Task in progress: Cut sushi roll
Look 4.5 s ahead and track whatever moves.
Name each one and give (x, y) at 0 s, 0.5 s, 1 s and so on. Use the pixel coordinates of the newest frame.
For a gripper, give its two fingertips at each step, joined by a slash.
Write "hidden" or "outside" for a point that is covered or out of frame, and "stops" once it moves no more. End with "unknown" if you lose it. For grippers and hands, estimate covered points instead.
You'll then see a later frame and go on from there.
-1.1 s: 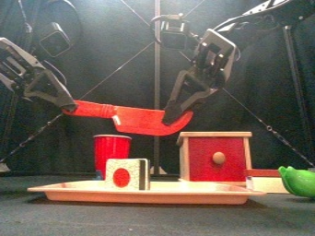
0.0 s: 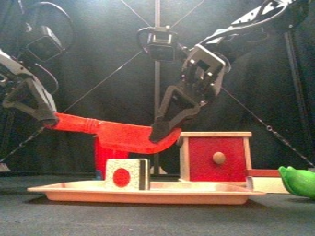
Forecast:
red toy knife: (120, 135) (119, 139) (119, 144) (118, 148) (117, 154) (118, 163) (118, 170) (117, 172) (117, 173) (118, 169)
left gripper: (54, 125)/(57, 120) (53, 130)/(56, 124) (52, 135)/(56, 129) (51, 139)/(55, 134) (51, 143)/(55, 136) (50, 155)/(54, 148) (49, 165)/(53, 158) (47, 170)/(51, 162) (44, 170)/(49, 163) (45, 162)/(50, 155)
right gripper: (154, 142)/(154, 137) (154, 147)/(154, 142) (153, 152)/(154, 146) (153, 156)/(154, 151) (153, 163)/(153, 157) (155, 171)/(155, 166) (155, 178)/(156, 172) stops

